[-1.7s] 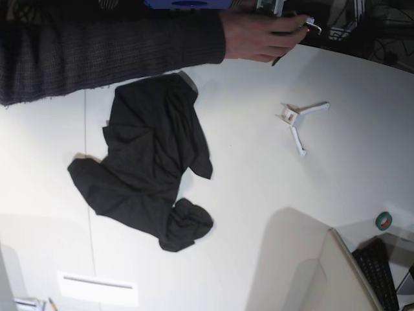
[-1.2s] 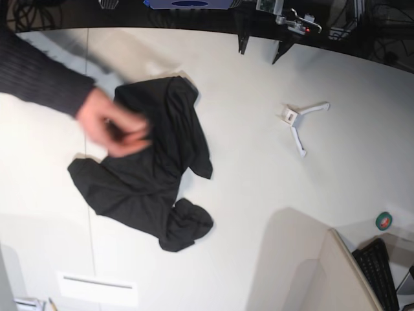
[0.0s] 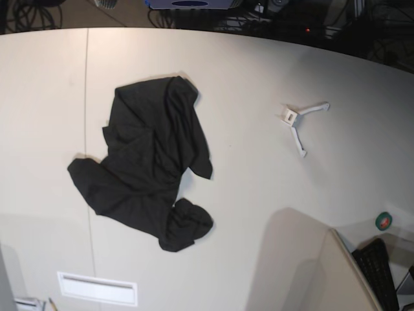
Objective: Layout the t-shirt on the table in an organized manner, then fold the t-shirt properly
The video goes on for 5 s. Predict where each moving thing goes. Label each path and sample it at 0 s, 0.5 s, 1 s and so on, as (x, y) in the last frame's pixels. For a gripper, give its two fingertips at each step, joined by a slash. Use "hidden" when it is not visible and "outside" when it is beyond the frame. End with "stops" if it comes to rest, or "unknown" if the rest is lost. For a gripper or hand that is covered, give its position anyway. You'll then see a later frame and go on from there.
robot's left gripper: (284, 16)/(263, 6) (282, 27)/(262, 17) (273, 16)/(256, 5) (274, 14)/(259, 2) (286, 26)/(270, 16) (275, 43)/(258, 33) (283, 37)/(266, 28) (293, 35)/(277, 27) (291, 27)/(275, 19) (294, 19)/(278, 11) (288, 19)/(272, 11)

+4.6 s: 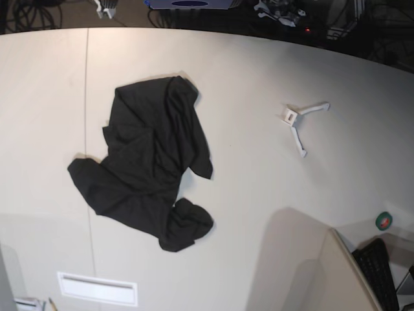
robot's left gripper: (292, 20)/(276, 12) (286, 18)/(270, 10) (283, 18)/(266, 10) (279, 22)/(262, 14) (278, 21)/(261, 13) (286, 21)/(269, 13) stops
robot's right gripper: outside outside outside outside (146, 8)/(146, 8) stops

